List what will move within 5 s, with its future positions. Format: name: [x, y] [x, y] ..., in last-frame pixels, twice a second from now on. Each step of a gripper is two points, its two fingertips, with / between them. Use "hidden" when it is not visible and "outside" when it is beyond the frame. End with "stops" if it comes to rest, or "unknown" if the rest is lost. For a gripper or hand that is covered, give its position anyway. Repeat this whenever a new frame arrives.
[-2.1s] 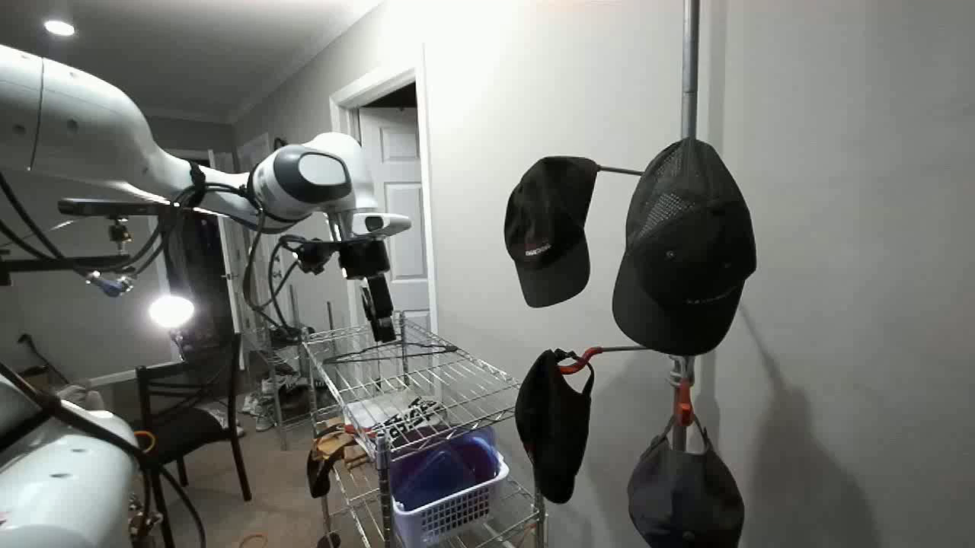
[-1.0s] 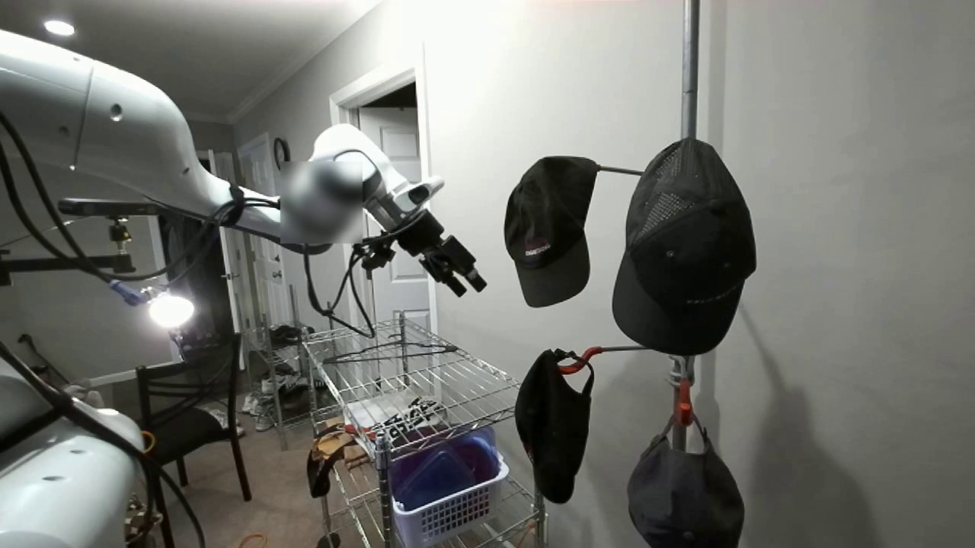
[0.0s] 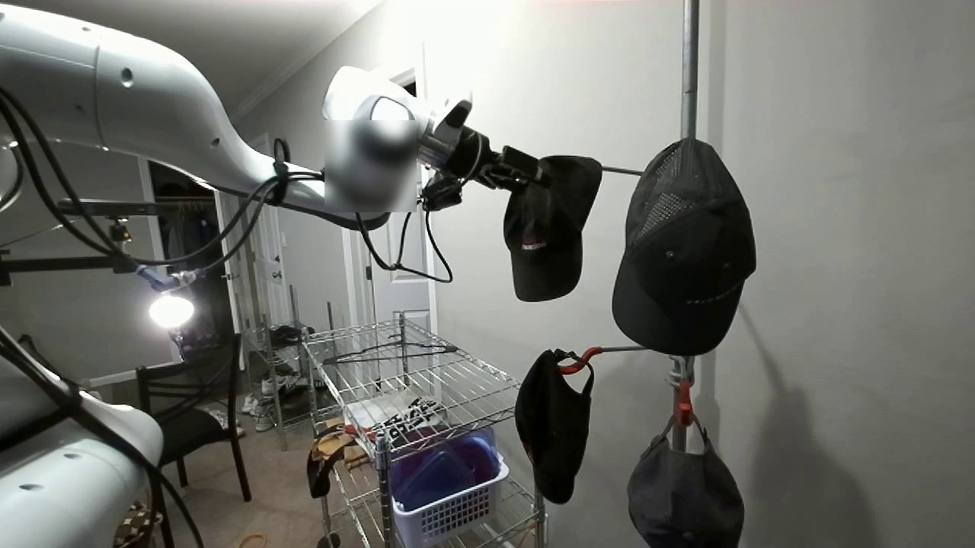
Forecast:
black cap with small logo: [550, 225] [555, 223] [552, 213] [529, 197] [507, 182] [480, 203] [447, 265] [432, 314] [437, 347] [442, 380] [443, 387]
gripper: [550, 184]/[525, 191] [558, 194]/[536, 197] [554, 191]/[545, 192] [544, 183]/[543, 183] [507, 137]/[506, 137] [459, 166]/[458, 166] [431, 227]/[430, 227] [420, 294]/[419, 294] [413, 309]/[412, 309] [419, 307]/[408, 306] [432, 286]/[410, 288]

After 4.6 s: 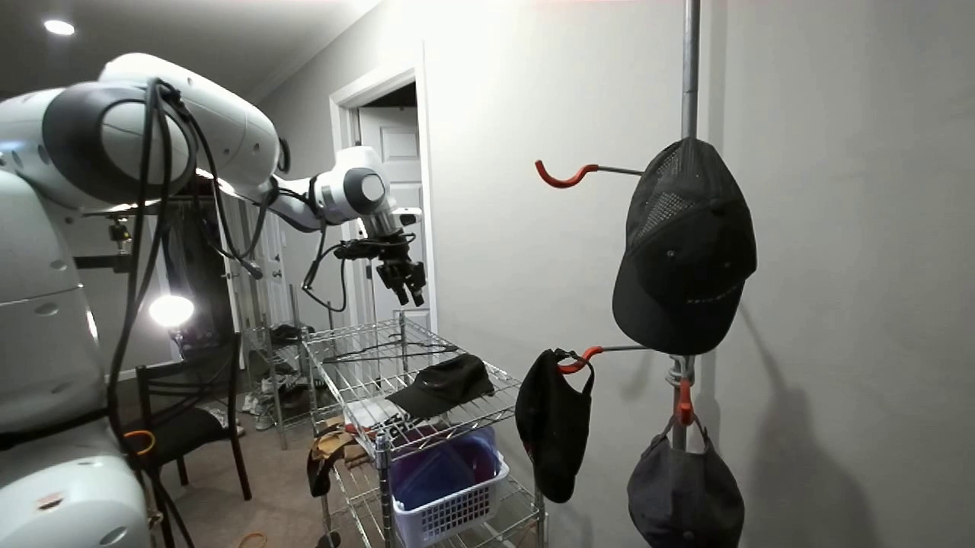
black mesh cap: [686, 248] [686, 248] [686, 248] [686, 248] [686, 248] [686, 248] [686, 248] [689, 249] [694, 249] [718, 251] [731, 249]
gripper: [420, 305]/[407, 304] [434, 275]/[410, 280] [450, 242]/[428, 250] [478, 258]/[459, 266] [532, 266]/[517, 269] [624, 223]/[596, 226] [661, 184]/[627, 192] [669, 160]/[633, 177] [688, 162]/[651, 180] [723, 170]/[682, 187] [715, 174]/[694, 182]

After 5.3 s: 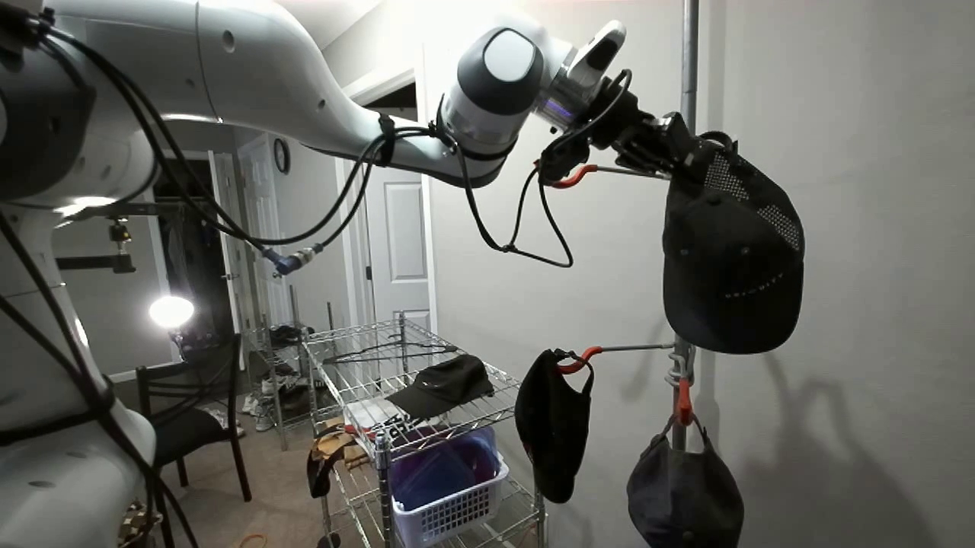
black mesh cap: [733, 247] [698, 218] [642, 173] [555, 165] [500, 178] [477, 179] [455, 225] [443, 285] [421, 313] [413, 328] [411, 342]
gripper: [703, 177]/[696, 179] [684, 165]/[683, 166] [614, 82]/[614, 83] [535, 105]/[534, 106] [480, 123]/[480, 123] [460, 121]/[460, 122] [443, 171]/[443, 172] [442, 235]/[442, 235] [420, 262]/[419, 262] [415, 280]/[415, 281] [413, 300]/[413, 300]

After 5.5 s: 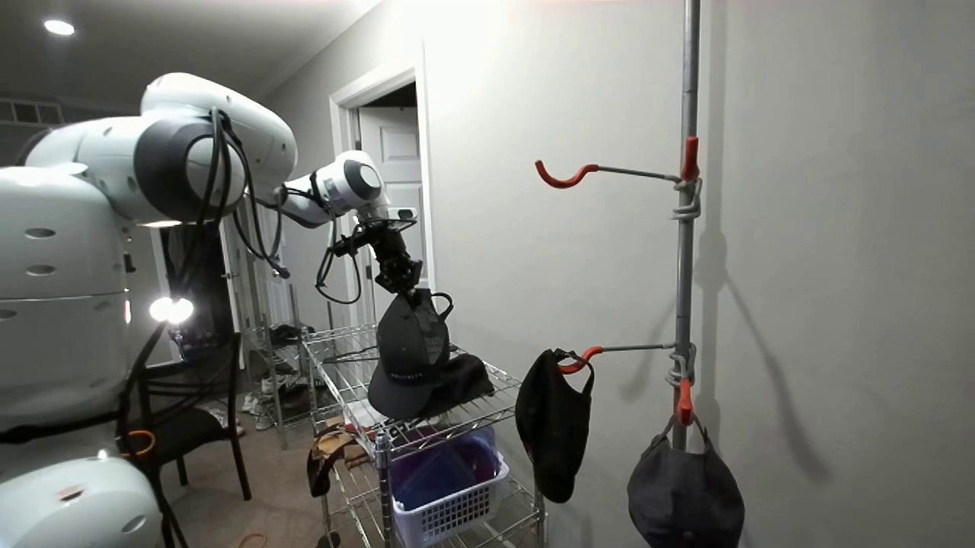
black mesh cap: [410, 355] [416, 362] [424, 365] [431, 383] stops
gripper: [414, 306]/[413, 307] [423, 316]/[423, 316] [430, 315]/[428, 316] [442, 309]/[428, 314] [461, 275]/[437, 285] [481, 258]/[457, 267] [464, 257]/[442, 265] [474, 295]/[455, 298] [497, 319]/[474, 316] [523, 369]/[498, 358] [527, 391]/[502, 375]

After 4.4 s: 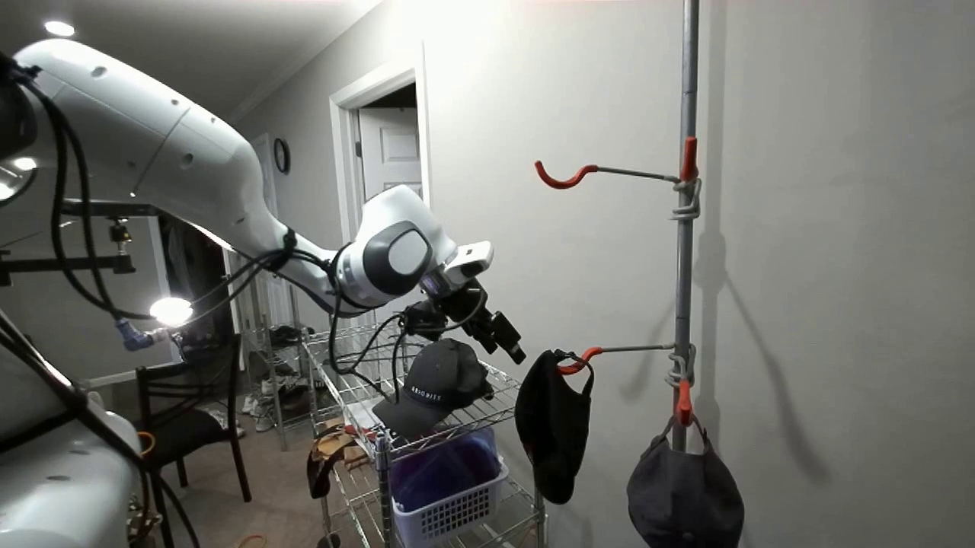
black cap with red logo: [553, 423] [553, 423] [553, 423] [553, 423] [551, 423] [541, 396] [531, 368] [518, 341] [477, 317] [436, 293] [418, 306]
gripper: [520, 360]/[495, 351] [526, 389]/[501, 373] [534, 399]/[509, 381] [544, 400]/[521, 384] [539, 398]/[529, 390] [536, 390]/[535, 389] [538, 353]/[538, 353] [503, 306]/[502, 306] [466, 251]/[465, 251] [416, 249]/[415, 249] [404, 266]/[403, 266]

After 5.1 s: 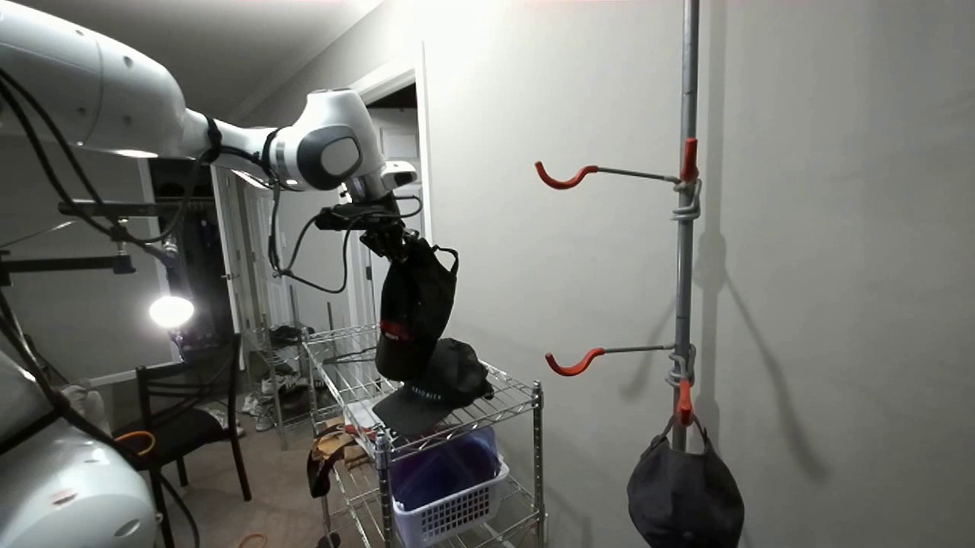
black cap with red logo: [416, 309] [420, 337] [424, 356] [424, 379] stops
gripper: [404, 272]/[403, 272] [416, 300]/[415, 300] [425, 301]/[418, 302] [442, 288]/[418, 293] [462, 273]/[433, 281] [479, 271]/[453, 277] [514, 315]/[488, 314] [566, 374]/[540, 359] [589, 474]/[561, 442] [609, 510]/[576, 475] [638, 498]/[599, 467]

